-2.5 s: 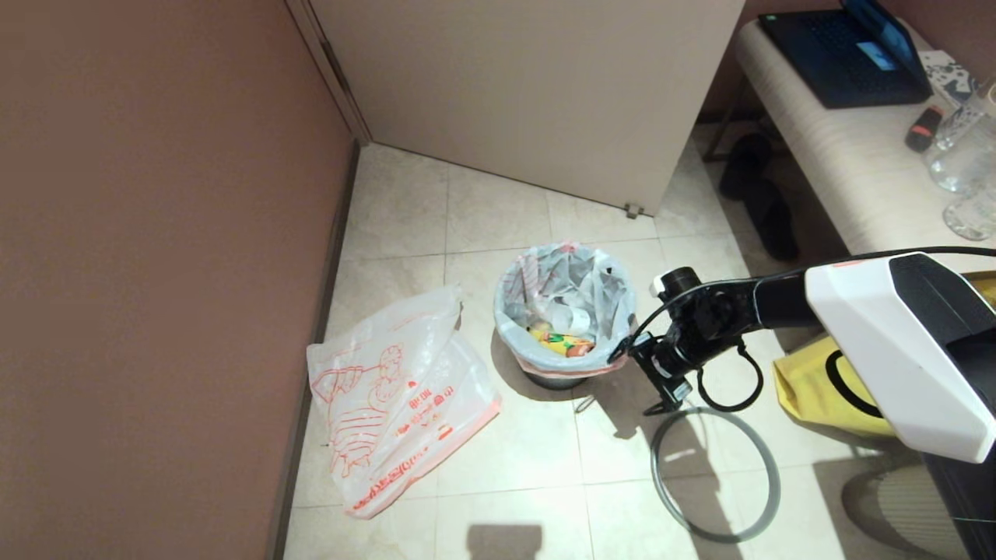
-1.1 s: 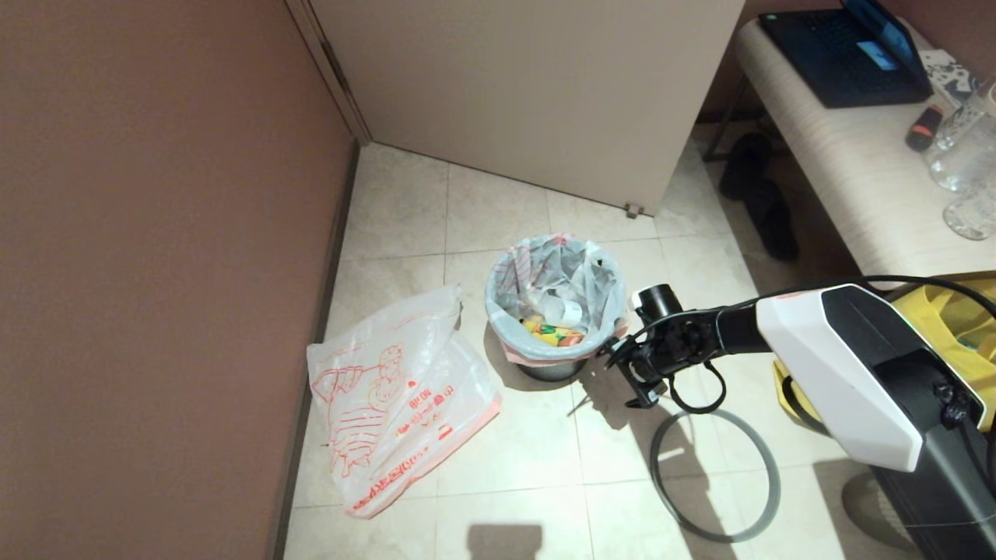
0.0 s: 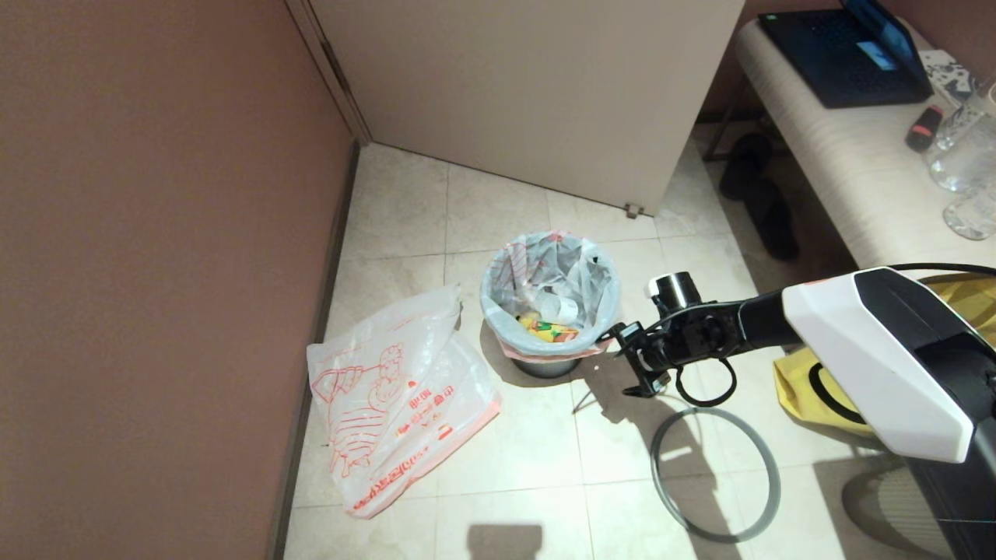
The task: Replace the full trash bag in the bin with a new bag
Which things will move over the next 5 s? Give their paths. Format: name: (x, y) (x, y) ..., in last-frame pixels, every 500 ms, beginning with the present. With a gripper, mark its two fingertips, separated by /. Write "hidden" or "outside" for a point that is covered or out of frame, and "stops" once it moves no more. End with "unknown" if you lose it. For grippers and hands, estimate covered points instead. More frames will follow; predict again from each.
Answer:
black trash bin: (549, 305) (549, 305) (536, 297) (533, 296) (531, 304) (530, 314) (529, 324) (547, 341) (565, 342) stops
full white trash bag: (549, 297) (549, 297) (536, 288) (533, 290) (532, 300) (531, 311) (531, 322) (547, 336) (565, 339) stops
robot's right gripper: (601, 339)/(628, 388) (595, 346)/(622, 394) (571, 333)/(597, 378) (562, 351)/(594, 390) (561, 365)/(596, 401) (571, 382)/(614, 410) (613, 393)/(663, 413) (664, 358)/(721, 370) (685, 353)/(745, 360) (675, 364)/(731, 370) (644, 362)/(695, 374)

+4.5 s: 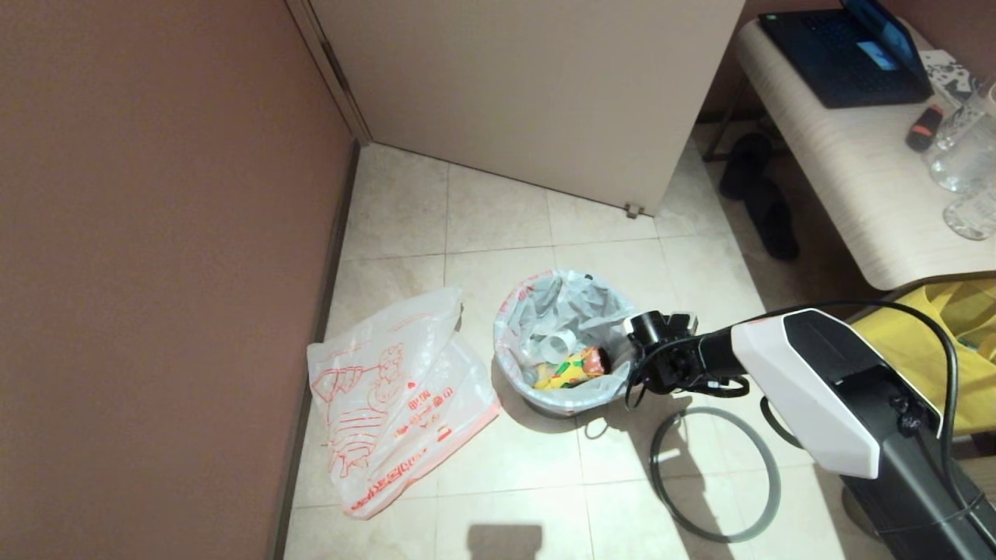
black trash bin: (565, 342) (565, 342) (565, 342) (565, 342) (565, 342) (569, 342) (571, 342) (571, 342) (602, 346) (615, 352) (649, 361)
full white trash bag: (565, 341) (565, 343) (565, 344) (565, 345) (567, 346) (569, 342) (573, 341) (574, 341) (600, 344) (614, 349) (649, 358)
robot's right gripper: (674, 364)/(729, 370) (642, 361)/(692, 373) (630, 356)/(676, 378) (626, 364)/(671, 383) (623, 384)/(671, 390) (670, 388)/(718, 375) (687, 361)/(738, 348) (707, 333)/(763, 316) (721, 327)/(745, 317) (729, 323)/(730, 322) (729, 371)/(730, 371)

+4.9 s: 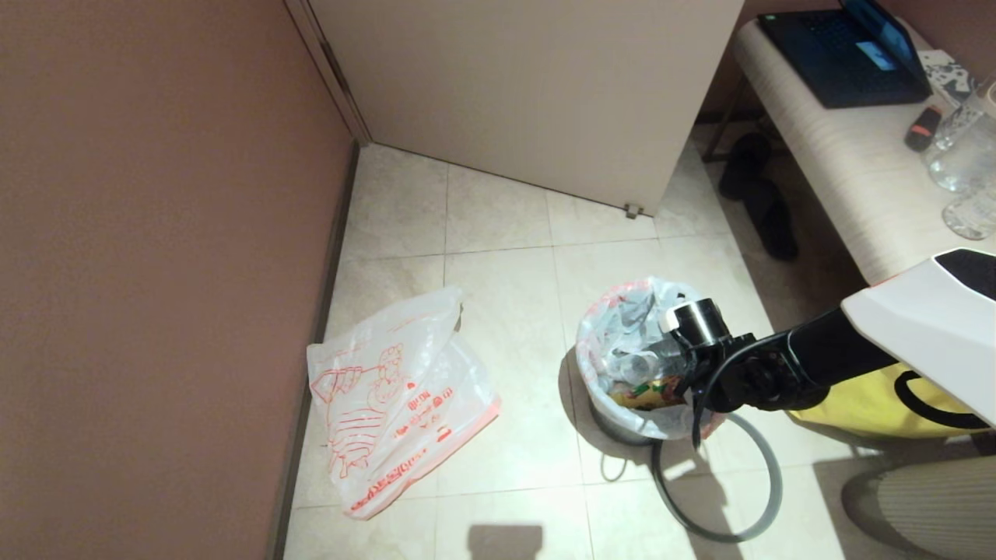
black trash bin: (649, 361) (651, 362) (645, 355) (624, 343) (632, 348) (638, 352) (637, 353) (645, 353) (649, 353) stops
full white trash bag: (649, 358) (650, 358) (642, 350) (622, 340) (630, 345) (636, 349) (628, 355) (626, 361) (626, 352) (627, 344) (629, 333)
robot's right gripper: (733, 367)/(734, 366) (713, 371)/(715, 371) (701, 325)/(702, 324) (683, 306)/(685, 305) (678, 325)/(679, 324) (657, 335)/(658, 335) (658, 318)/(659, 318) (673, 304)/(674, 303) (657, 321)/(658, 320) (663, 302)/(664, 302) (666, 258)/(668, 258)

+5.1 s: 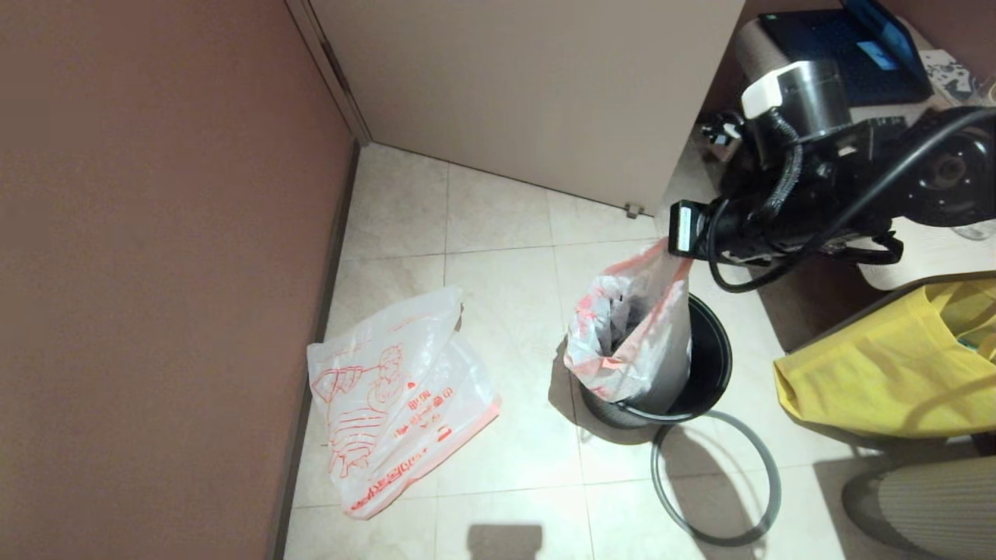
full white trash bag: (630, 328) (638, 306) (668, 242) (752, 240) (844, 248) (815, 233) (787, 222) (762, 283) (770, 303) (779, 322) (766, 325)
robot's right gripper: (670, 246)/(672, 246) (683, 202)/(685, 202) (744, 86)/(745, 87) (919, 6)/(921, 8) outside (984, 59)/(987, 59) (911, 124)/(913, 123) (832, 213)/(862, 209) (846, 250)/(909, 236) (862, 273)/(938, 285) (840, 285)/(917, 278)

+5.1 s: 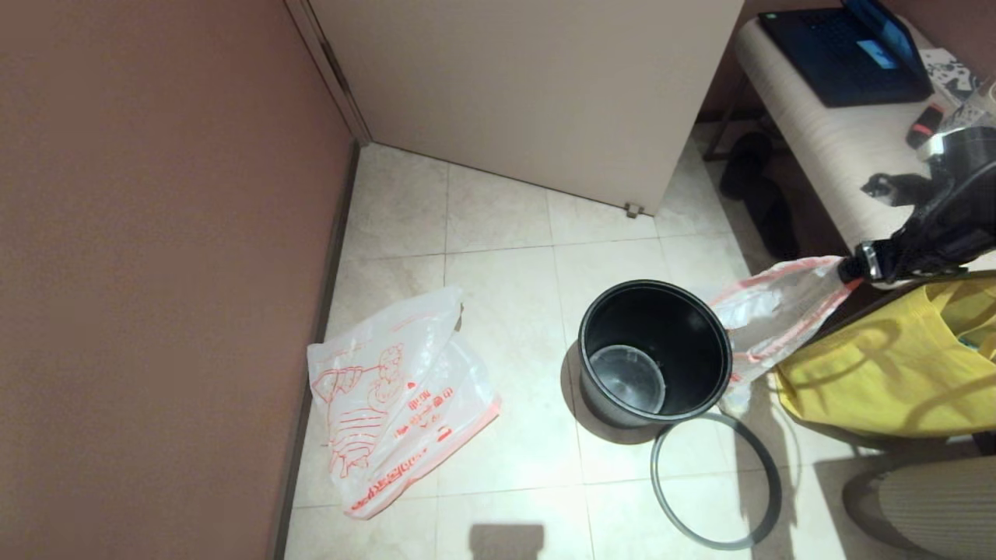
full white trash bag: (764, 325) (763, 313) (761, 326) (760, 340) (755, 336) (750, 330) (753, 319) (758, 312) (763, 308) (738, 330) (752, 331)
robot's right gripper: (832, 279)/(907, 271) (819, 239)/(871, 268) (849, 267)/(914, 289) (810, 303)/(878, 274) (833, 284)/(913, 247) (822, 285)/(910, 249) (775, 281)/(842, 284) (812, 231)/(856, 264) (820, 248)/(873, 269) (823, 216)/(856, 261) (800, 247)/(838, 288)

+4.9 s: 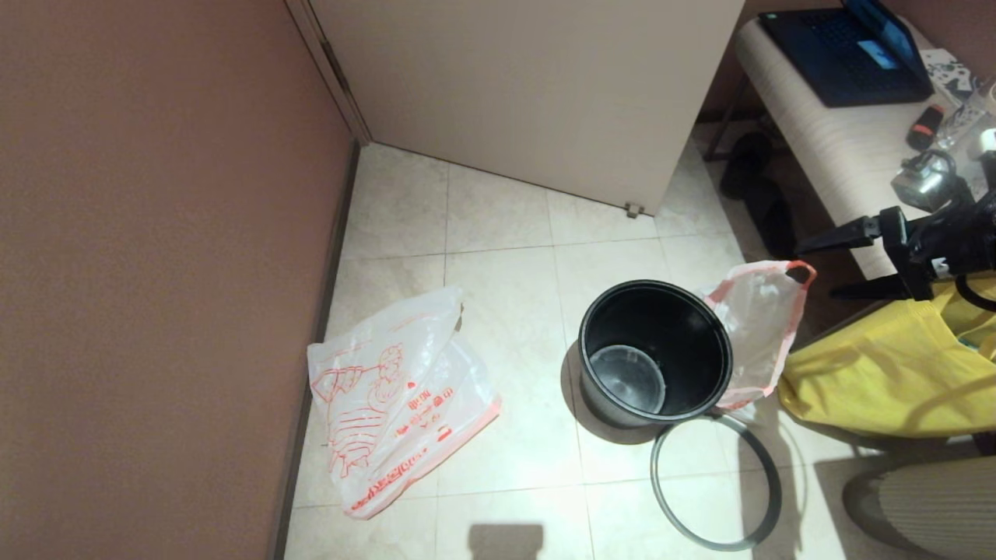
full white trash bag: (752, 331) (752, 331) (752, 331) (744, 336) (736, 340) (735, 341) (729, 337) (717, 326) stops
robot's right gripper: (798, 251)/(836, 292) (814, 272)/(848, 298) (823, 289)/(824, 290) (773, 315)/(774, 315) (763, 349)/(764, 349) (808, 403)/(809, 403) (752, 395)/(754, 396) (713, 309)/(714, 310) (743, 293)/(744, 293) (745, 311)/(746, 311) (706, 317)/(707, 317)

